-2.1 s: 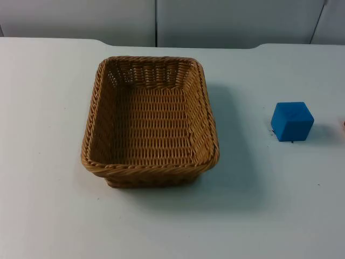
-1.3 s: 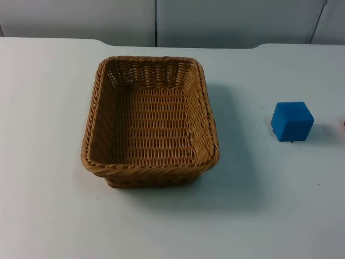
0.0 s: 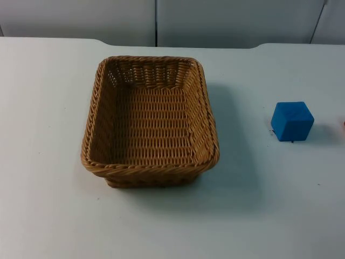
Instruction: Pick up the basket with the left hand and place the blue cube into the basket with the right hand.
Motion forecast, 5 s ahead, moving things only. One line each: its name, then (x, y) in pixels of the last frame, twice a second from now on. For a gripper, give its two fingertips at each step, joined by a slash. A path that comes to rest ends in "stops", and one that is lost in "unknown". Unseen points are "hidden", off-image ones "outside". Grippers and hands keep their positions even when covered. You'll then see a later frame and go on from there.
brown wicker basket: (150, 122) (150, 122) (150, 122) (150, 122) (150, 122) (151, 121) (153, 119) (159, 61) (187, 66) (184, 66) (182, 67)
left gripper: outside (15, 32)/(77, 22) (51, 72)/(104, 62) (77, 100)/(125, 90) (87, 121)/(130, 109) (97, 122)/(126, 113) (106, 117)/(116, 117) (107, 67)/(117, 66) (130, 71)/(141, 70) (127, 70)/(138, 69) (125, 70)/(136, 69)

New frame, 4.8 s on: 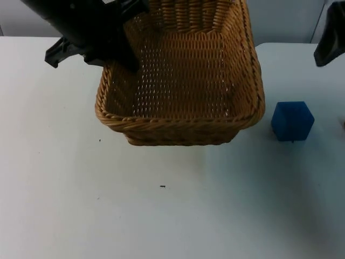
brown wicker basket: (183, 66) (180, 67) (178, 68) (177, 69) (176, 70) (176, 70) (176, 70) (176, 70) (175, 74) stops
blue cube: (292, 121) (292, 121) (292, 121) (292, 121) (292, 117) (290, 95) (247, 69) (204, 43) (187, 72) stops
right gripper: (319, 63)/(344, 64) (297, 85)/(334, 84) (276, 106)/(323, 104) (264, 119)/(314, 116) (274, 120)/(307, 115) (270, 98)/(306, 92) (226, 73)/(262, 63) (182, 49)/(219, 34) (167, 78)/(202, 64) (167, 78)/(202, 65) (160, 80)/(209, 61)

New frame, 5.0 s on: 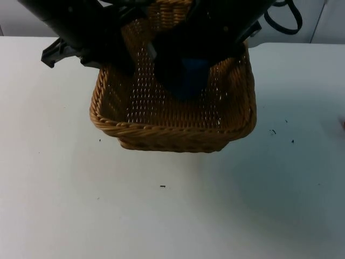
brown wicker basket: (175, 73) (176, 81) (173, 93) (168, 111) (167, 118) (167, 120) stops
blue cube: (186, 73) (185, 79) (180, 90) (175, 109) (174, 116) stops
left gripper: (121, 72)/(132, 73) (122, 79)/(133, 79) (121, 91)/(132, 90) (119, 109)/(128, 108) (118, 115)/(128, 114) (111, 119)/(140, 110) (102, 87)/(143, 73) outside outside outside outside

